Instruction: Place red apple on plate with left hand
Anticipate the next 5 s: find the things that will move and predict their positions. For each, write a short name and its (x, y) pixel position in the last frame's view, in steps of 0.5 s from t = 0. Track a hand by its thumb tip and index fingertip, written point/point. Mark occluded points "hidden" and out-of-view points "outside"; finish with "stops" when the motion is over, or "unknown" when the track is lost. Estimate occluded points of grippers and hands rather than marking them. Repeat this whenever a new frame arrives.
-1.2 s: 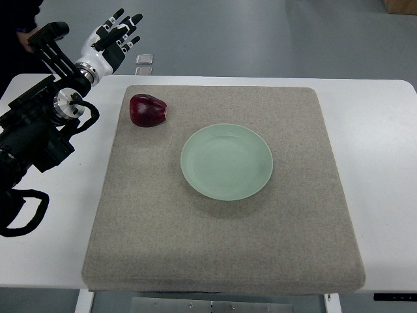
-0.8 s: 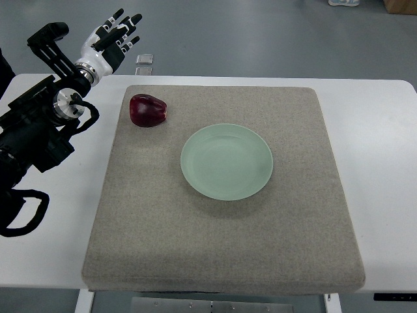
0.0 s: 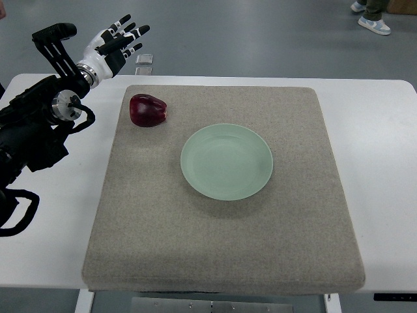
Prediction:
dark red apple: (148, 110) (148, 110) (148, 110) (148, 110) (148, 110) (148, 110) (148, 110) (147, 108) (155, 105) (182, 106) (215, 120)
black and white robot hand: (148, 27)/(129, 16) (155, 61)/(149, 32) (163, 94)/(170, 48) (148, 121)/(171, 78) (148, 127)/(170, 86) (149, 131)/(171, 93) (150, 128)/(168, 100) (152, 125)/(165, 100) (159, 121)/(173, 97) (184, 123)/(201, 98) (215, 139)/(236, 115)

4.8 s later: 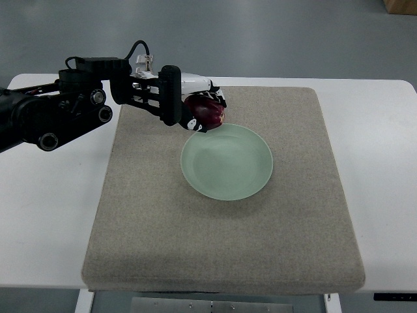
dark red apple: (205, 112) (231, 132) (235, 142) (239, 146) stops
black and white robot hand: (205, 131)/(225, 106) (231, 152)/(252, 129) (234, 161)/(257, 138) (218, 155)/(245, 121) (200, 137)/(223, 96) (197, 109)/(205, 64) (190, 74)/(180, 35) (177, 51)/(158, 28) (163, 30)/(138, 21) (161, 26)/(137, 18) (146, 10)/(125, 7)

